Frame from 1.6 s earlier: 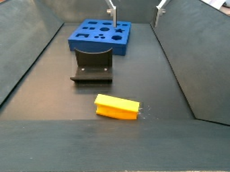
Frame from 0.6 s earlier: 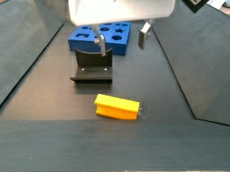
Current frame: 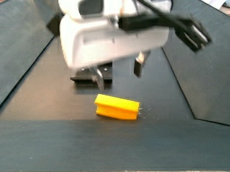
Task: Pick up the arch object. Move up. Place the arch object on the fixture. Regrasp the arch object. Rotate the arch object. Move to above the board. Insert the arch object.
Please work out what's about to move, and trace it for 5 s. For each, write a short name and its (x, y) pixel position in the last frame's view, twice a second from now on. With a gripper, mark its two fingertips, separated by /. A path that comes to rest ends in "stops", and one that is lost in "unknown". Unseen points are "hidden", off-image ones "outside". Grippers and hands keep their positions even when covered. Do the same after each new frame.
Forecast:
yellow arch block: (117, 107) (117, 107) (118, 107) (119, 105) (121, 103) (122, 100) (124, 96) (125, 88) (126, 81) (127, 72) (128, 63)
gripper: (104, 88)/(135, 77) (109, 107)/(135, 91) (114, 113)/(132, 93) (118, 113)/(132, 93) (121, 109)/(130, 97) (122, 105)/(128, 96) (121, 107)/(128, 98) (121, 99)/(128, 91) (121, 92)/(128, 83) (121, 84)/(129, 75) (121, 76)/(130, 67)

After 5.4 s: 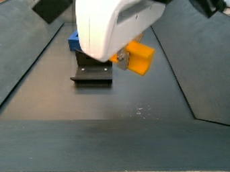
yellow arch block: (130, 54) (122, 36) (115, 17) (108, 5) (104, 2) (100, 9) (96, 11) (92, 11) (94, 29) (94, 44) (92, 58)
gripper: (122, 68)/(131, 59) (123, 57)/(132, 48) (109, 31)/(122, 26) (97, 7)/(111, 6) (95, 3)/(111, 4) (94, 12)/(109, 14) (90, 16)/(104, 17) (86, 15)/(100, 16) (88, 32)/(101, 32) (88, 49)/(100, 49) (83, 60)/(103, 59)

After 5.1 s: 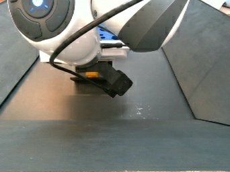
gripper: (80, 60)/(105, 59) (77, 48)/(104, 48) (75, 34)/(103, 33) (75, 13)/(105, 11) (75, 6)/(105, 4) (75, 8)/(105, 4) (75, 8)/(106, 4) (75, 6)/(107, 4) (74, 4)/(107, 3) (77, 16)/(108, 14) (81, 37)/(109, 34)

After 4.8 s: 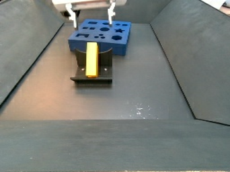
yellow arch block: (92, 60) (92, 60) (92, 60) (96, 56) (106, 45) (118, 34) (137, 18) (157, 7) (158, 8) (158, 9) (158, 10)
gripper: (80, 30)/(109, 27) (81, 44)/(109, 42) (82, 55)/(108, 53) (89, 54)/(101, 53) (98, 44)/(111, 43) (112, 28)/(126, 27) (130, 10)/(145, 9) outside outside outside outside

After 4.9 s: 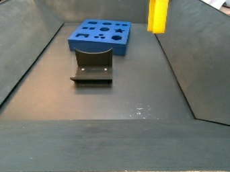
yellow arch block: (158, 10) (158, 10) (156, 22) (154, 35) (151, 48) (149, 55) (149, 58) stops
gripper: outside outside (152, 12)/(166, 11) (149, 28)/(162, 28) (146, 41)/(159, 40) (144, 52)/(156, 52) (137, 47)/(164, 46) (140, 34)/(168, 34) (140, 33)/(169, 37) (142, 32)/(167, 38) (145, 31)/(164, 40)

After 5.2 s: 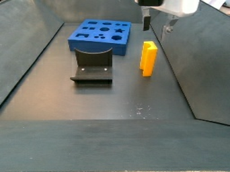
yellow arch block: (148, 59) (148, 59) (148, 59) (148, 59) (148, 58) (149, 47) (151, 33) (153, 18) (155, 4) (157, 1) hidden
gripper: (146, 30)/(162, 40) (150, 30)/(158, 41) (150, 35)/(157, 46) (148, 46)/(154, 58) (148, 55)/(151, 60) (148, 44)/(152, 49) (150, 31)/(154, 35) (153, 15)/(157, 19) outside outside outside

